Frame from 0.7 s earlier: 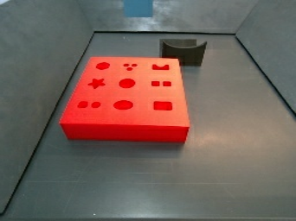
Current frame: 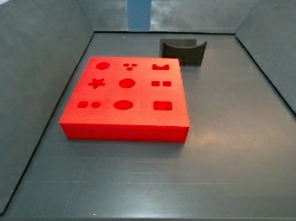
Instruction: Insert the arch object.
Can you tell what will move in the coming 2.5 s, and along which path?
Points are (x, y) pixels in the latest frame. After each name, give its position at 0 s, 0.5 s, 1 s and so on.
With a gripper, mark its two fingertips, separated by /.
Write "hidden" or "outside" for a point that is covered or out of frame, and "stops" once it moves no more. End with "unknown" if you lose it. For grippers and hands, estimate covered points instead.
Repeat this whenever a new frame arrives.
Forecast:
blue arch block: (139, 10) (153, 24) (166, 47) (160, 46) (161, 55) (161, 62)
robot gripper: outside (140, 18)/(165, 18) (155, 42)/(178, 42) (149, 42)/(171, 42) (151, 52)/(171, 52) (152, 60)/(172, 60)

